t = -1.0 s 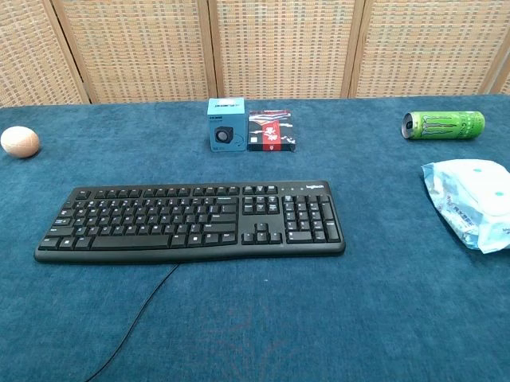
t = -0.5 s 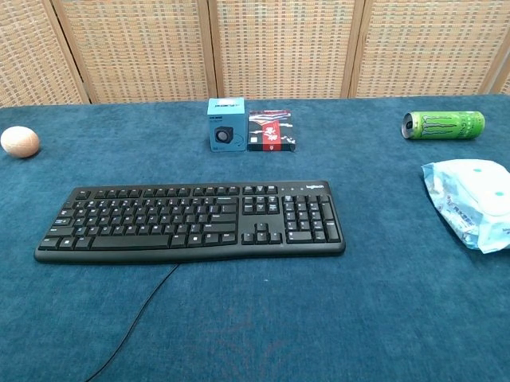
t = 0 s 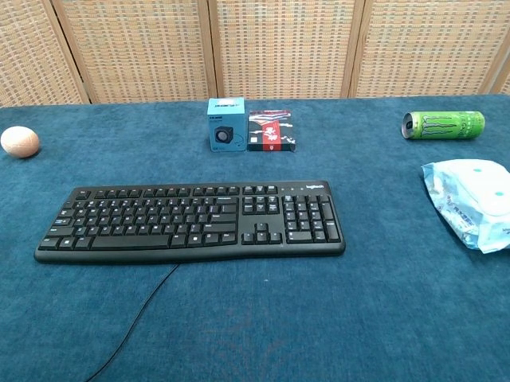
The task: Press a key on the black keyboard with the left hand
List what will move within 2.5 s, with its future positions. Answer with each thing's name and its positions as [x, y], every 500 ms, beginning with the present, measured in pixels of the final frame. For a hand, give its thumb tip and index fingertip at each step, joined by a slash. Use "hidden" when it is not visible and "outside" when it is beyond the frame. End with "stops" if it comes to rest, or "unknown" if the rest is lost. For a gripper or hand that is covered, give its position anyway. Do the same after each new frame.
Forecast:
left robot hand: outside [26, 244]/[76, 212] [47, 252]/[93, 220] [48, 261]/[94, 227] [50, 265]/[95, 231] [53, 266]/[96, 231]

